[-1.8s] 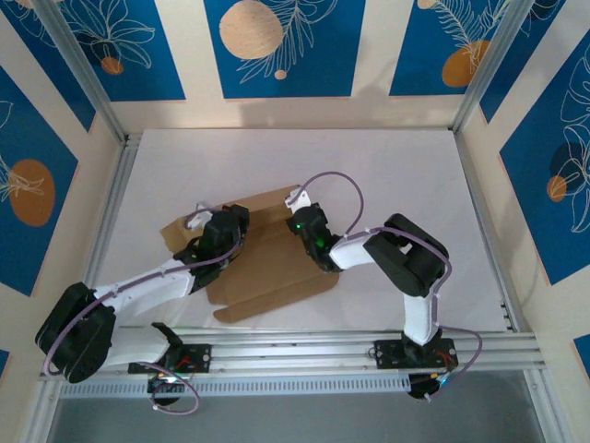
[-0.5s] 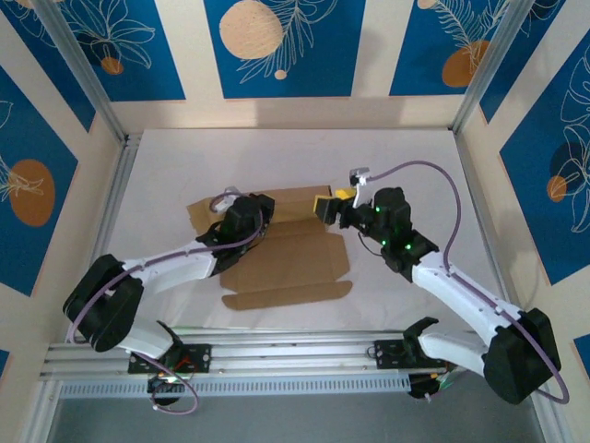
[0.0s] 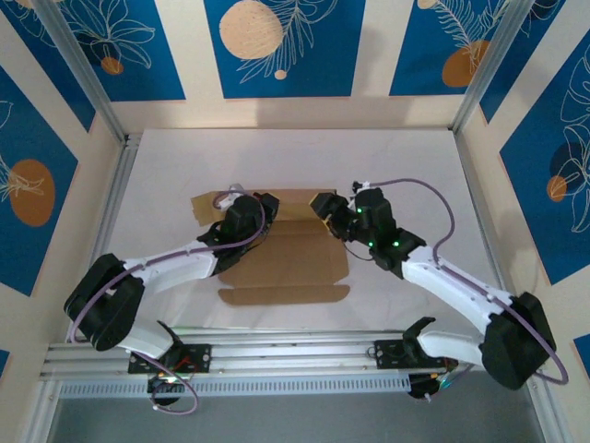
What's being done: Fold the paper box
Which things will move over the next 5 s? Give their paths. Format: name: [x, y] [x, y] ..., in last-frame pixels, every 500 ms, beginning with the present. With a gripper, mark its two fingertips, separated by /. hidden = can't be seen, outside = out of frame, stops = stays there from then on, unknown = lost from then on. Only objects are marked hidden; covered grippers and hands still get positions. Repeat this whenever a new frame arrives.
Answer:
brown cardboard box: [277, 245] [282, 245] [289, 238] [289, 237] stops
robot's left gripper: [276, 198]/[276, 198] [282, 198]/[283, 198] [283, 211]/[287, 202] [265, 212]/[279, 204] [209, 203]/[227, 199] [208, 215]/[225, 208] [202, 220]/[218, 210] [201, 223]/[218, 214] [201, 223]/[218, 214] [200, 222]/[218, 214] [199, 218]/[217, 211]
robot's right gripper: [313, 201]/[321, 212] [304, 196]/[308, 207] [315, 187]/[317, 197] [309, 185]/[312, 199] [286, 189]/[290, 200] [275, 189]/[281, 203] [264, 200]/[267, 205] [263, 198]/[267, 202] [266, 191]/[271, 196] [279, 187]/[286, 196] [288, 178]/[290, 182]

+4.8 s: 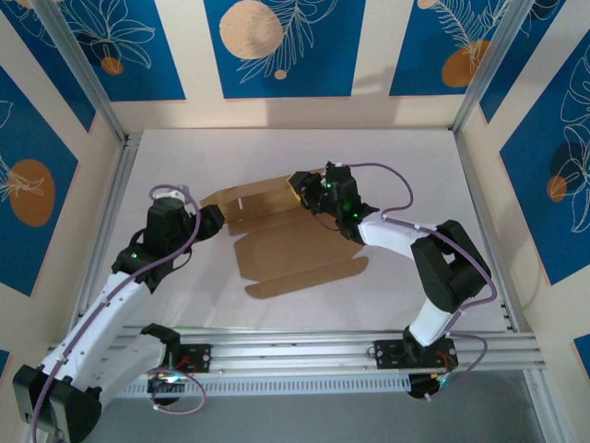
brown cardboard box: [288, 233] [294, 233] [300, 233] [305, 234] [305, 236] [304, 238] [307, 238] [313, 237] stops
robot's left gripper: [199, 219]/[217, 211] [191, 210]/[213, 204] [204, 187]/[221, 183] [235, 200]/[250, 188] [245, 197]/[259, 185] [262, 198]/[272, 189] [258, 200]/[271, 188] [243, 216]/[259, 209] [254, 229]/[272, 225] [260, 220]/[278, 217] [254, 222]/[274, 220]
robot's right gripper: [289, 179]/[292, 186] [293, 180]/[294, 181] [310, 183]/[311, 184] [310, 184]/[311, 185] [308, 186]/[309, 188] [306, 188]/[306, 190] [311, 189]/[311, 191] [330, 185]/[330, 186] [332, 184]/[333, 185] [327, 186]/[328, 187] [325, 187]/[325, 188]

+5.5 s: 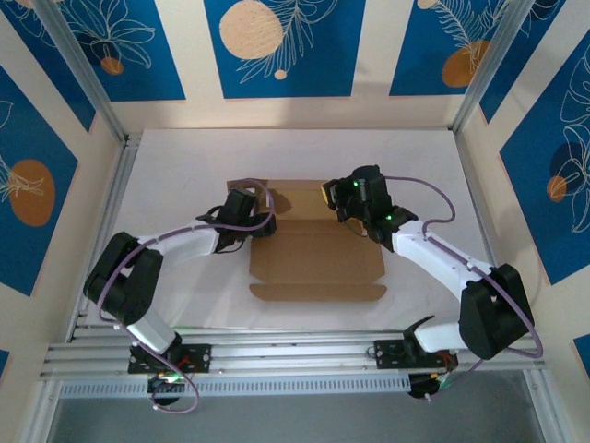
brown cardboard box: [312, 239] [314, 239] [313, 240] [311, 241] [320, 239] [328, 237] [329, 239] [329, 237] [324, 236] [320, 239] [320, 240]
robot's left gripper: [250, 224]/[271, 222] [256, 225]/[276, 223] [268, 222]/[286, 218] [277, 227]/[295, 224] [271, 225]/[292, 226] [252, 203]/[274, 208] [221, 216]/[239, 212] [256, 223]/[274, 224] [253, 215]/[272, 217] [251, 219]/[272, 225] [250, 214]/[270, 221]
robot's right gripper: [324, 187]/[324, 188] [324, 187]/[324, 188] [320, 190]/[320, 191] [319, 192]/[319, 193] [328, 186]/[328, 187] [337, 184]/[338, 186] [334, 185]/[335, 186] [330, 183]/[331, 184] [324, 182]/[325, 184] [318, 192]/[319, 194] [316, 193]/[317, 194]

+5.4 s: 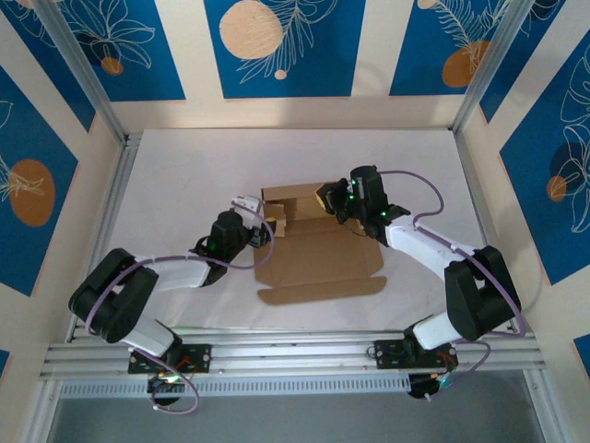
brown cardboard box: [319, 241] [318, 241] [306, 235] [303, 232] [301, 231] [299, 231] [299, 231] [300, 231] [328, 230] [338, 230] [342, 231]
robot's left gripper: [250, 210]/[272, 218] [256, 204]/[279, 214] [257, 203]/[269, 207] [258, 200]/[271, 206] [255, 201]/[271, 207] [227, 180]/[253, 186] [188, 164]/[209, 159] [230, 172]/[246, 171] [253, 186]/[269, 191] [260, 194]/[277, 202] [266, 200]/[286, 212]
robot's right gripper: [316, 193]/[317, 195] [316, 192]/[317, 194] [311, 195]/[314, 201] [311, 192]/[319, 208] [309, 189]/[316, 206] [315, 187]/[323, 203] [313, 188]/[320, 203] [311, 183]/[319, 197] [306, 177]/[316, 193] [306, 179]/[308, 184] [310, 182]/[311, 184]

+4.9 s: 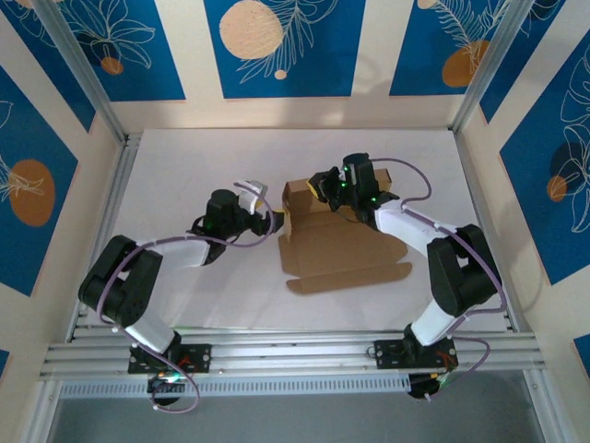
brown cardboard box: [342, 231] [343, 231] [346, 230] [345, 230] [335, 238] [327, 243] [322, 250] [321, 254] [319, 254] [316, 253] [311, 254]
robot's left gripper: [265, 200]/[284, 212] [278, 195]/[298, 209] [281, 191]/[305, 206] [283, 190]/[305, 203] [280, 185]/[296, 192] [287, 186]/[295, 190] [291, 187]/[295, 190] [293, 190]/[296, 192] [281, 193]/[291, 199] [283, 195]/[288, 198] [284, 196]/[286, 197]
robot's right gripper: [310, 182]/[311, 184] [311, 182]/[312, 184] [313, 181]/[314, 183] [313, 181]/[313, 183] [302, 184]/[308, 199] [324, 186]/[332, 204] [319, 172]/[319, 173] [301, 189]/[301, 189] [299, 191]/[300, 191] [298, 190]/[299, 191] [305, 180]/[311, 188]

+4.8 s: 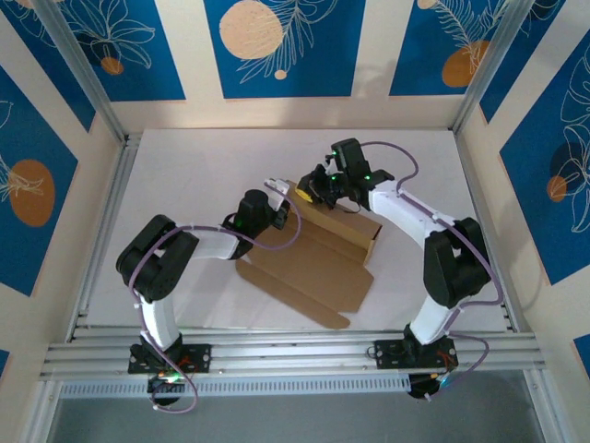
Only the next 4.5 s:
robot's left gripper: [284, 196]/[286, 197] [284, 199]/[286, 200] [282, 199]/[284, 199] [281, 198]/[283, 199] [271, 200]/[284, 204] [261, 205]/[281, 212] [274, 203]/[284, 206] [277, 205]/[278, 205] [255, 209]/[275, 217] [259, 201]/[279, 208]
robot's right gripper: [297, 190]/[299, 192] [322, 174]/[329, 183] [303, 207]/[305, 209] [299, 204]/[303, 208] [319, 166]/[329, 176] [323, 171]/[333, 182] [324, 169]/[333, 180] [323, 178]/[332, 190] [313, 176]/[321, 188] [294, 192]/[301, 203]

